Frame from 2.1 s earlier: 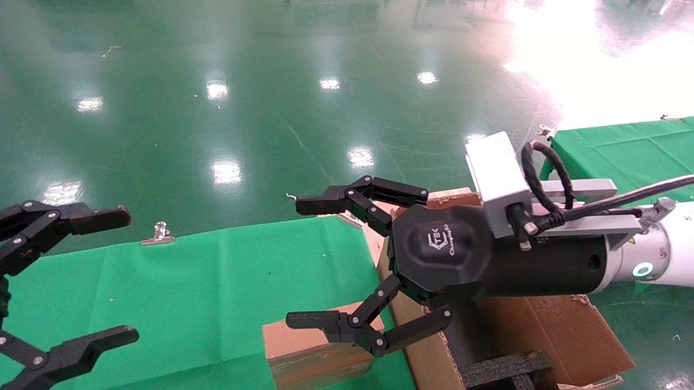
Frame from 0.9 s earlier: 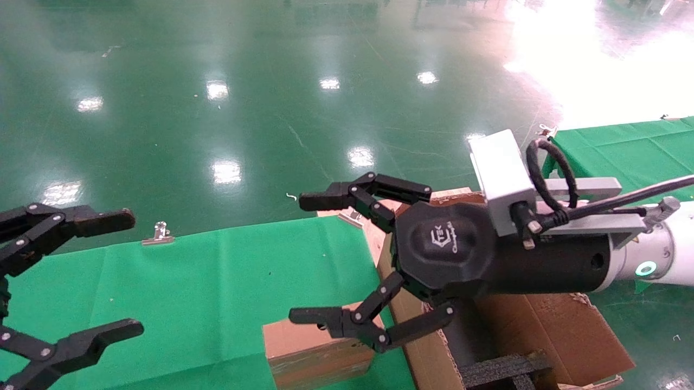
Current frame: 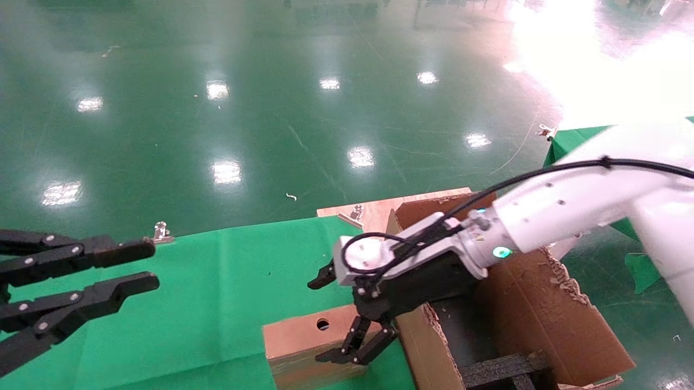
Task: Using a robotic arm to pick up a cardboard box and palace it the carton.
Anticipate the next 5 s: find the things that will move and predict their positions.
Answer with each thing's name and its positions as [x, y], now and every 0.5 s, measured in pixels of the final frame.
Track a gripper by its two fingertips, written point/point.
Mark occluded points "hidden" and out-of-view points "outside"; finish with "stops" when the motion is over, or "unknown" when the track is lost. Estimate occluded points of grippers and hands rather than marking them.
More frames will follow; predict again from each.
small cardboard box with hole: [322, 347] [322, 347] [322, 347] [322, 347] [319, 346] [315, 298] [345, 202] [414, 199] [503, 233] [538, 244] [547, 264]
robot's left gripper: [100, 288]/[97, 255] [101, 274]/[100, 267] [101, 276]/[100, 265] [99, 291]/[95, 252] [88, 318]/[80, 235] [79, 331]/[70, 228] stops
robot's right gripper: [323, 347]/[315, 291] [344, 352]/[327, 302] [353, 353]/[333, 307] [350, 351]/[332, 311] [342, 343]/[332, 321] [339, 271]/[333, 255] [370, 185]/[366, 169] [501, 179]/[499, 163] [560, 235]/[559, 219] [560, 240]/[562, 226] [561, 264]/[570, 256]

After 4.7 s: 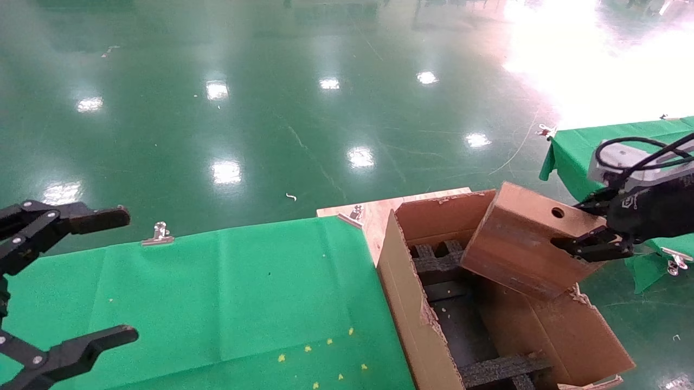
small cardboard box with hole: [537, 242] [553, 278] [547, 275] [541, 272] [538, 270] [543, 271] [548, 273] [545, 281] [536, 279] [530, 279] [528, 289]
robot's right gripper: [558, 247]/[562, 235] [571, 267]/[582, 261] [571, 258]/[582, 255] [554, 259]/[563, 256] [539, 270]/[548, 266] [546, 279]/[554, 276] [557, 268]/[566, 266] [552, 274]/[560, 271] [546, 265]/[555, 263] [539, 275]/[547, 273] [532, 290]/[541, 288]

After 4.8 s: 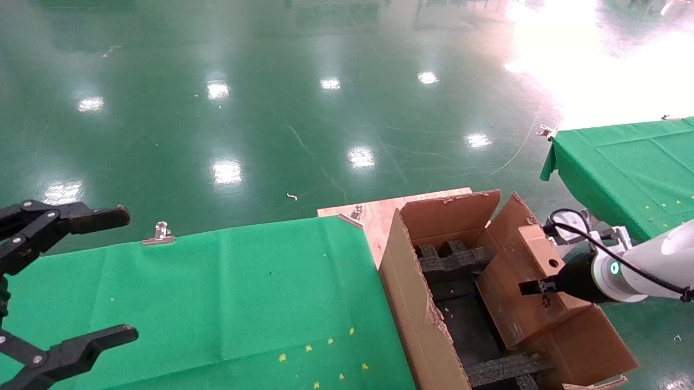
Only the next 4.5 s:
small cardboard box with hole: [530, 286] [524, 293] [519, 301] [514, 306] [509, 307] [495, 315] stops
robot's right gripper: [536, 285]/[545, 283] [522, 293]/[530, 291] [513, 305]/[520, 303] [508, 307]/[516, 305] [505, 301]/[518, 298] [485, 261]/[510, 254] [424, 199]/[457, 189] [406, 200]/[440, 190] [368, 230]/[399, 213] [325, 260]/[351, 231]

